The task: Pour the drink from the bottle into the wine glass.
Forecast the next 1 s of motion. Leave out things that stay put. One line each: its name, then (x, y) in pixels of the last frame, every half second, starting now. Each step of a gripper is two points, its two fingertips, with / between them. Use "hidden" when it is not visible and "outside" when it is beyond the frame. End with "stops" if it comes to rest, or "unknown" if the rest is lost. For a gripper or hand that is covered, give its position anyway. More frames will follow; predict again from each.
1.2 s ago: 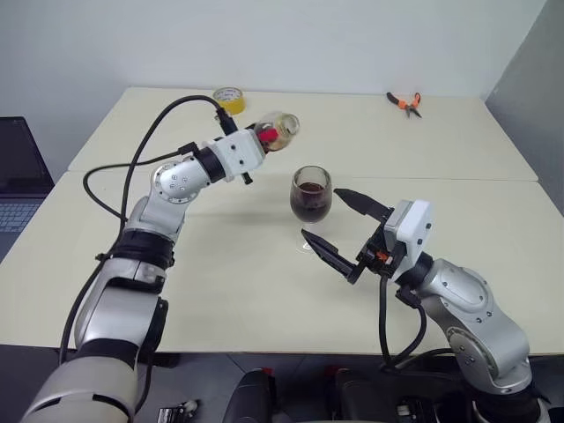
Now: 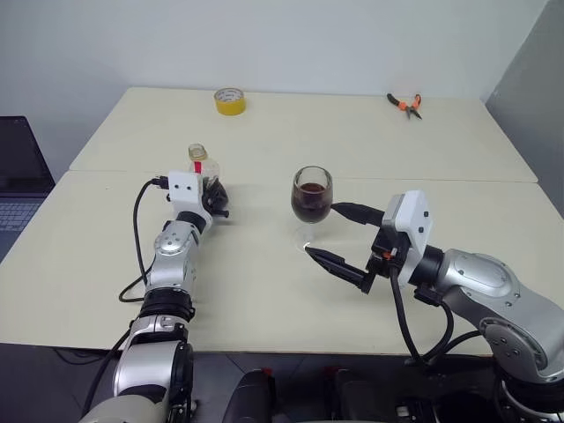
left gripper: (191, 175)/(217, 178) (183, 180)/(222, 183) (179, 195)/(220, 202)
right gripper: (305, 248)/(331, 206) (310, 254)/(336, 212) (346, 243)/(377, 217)

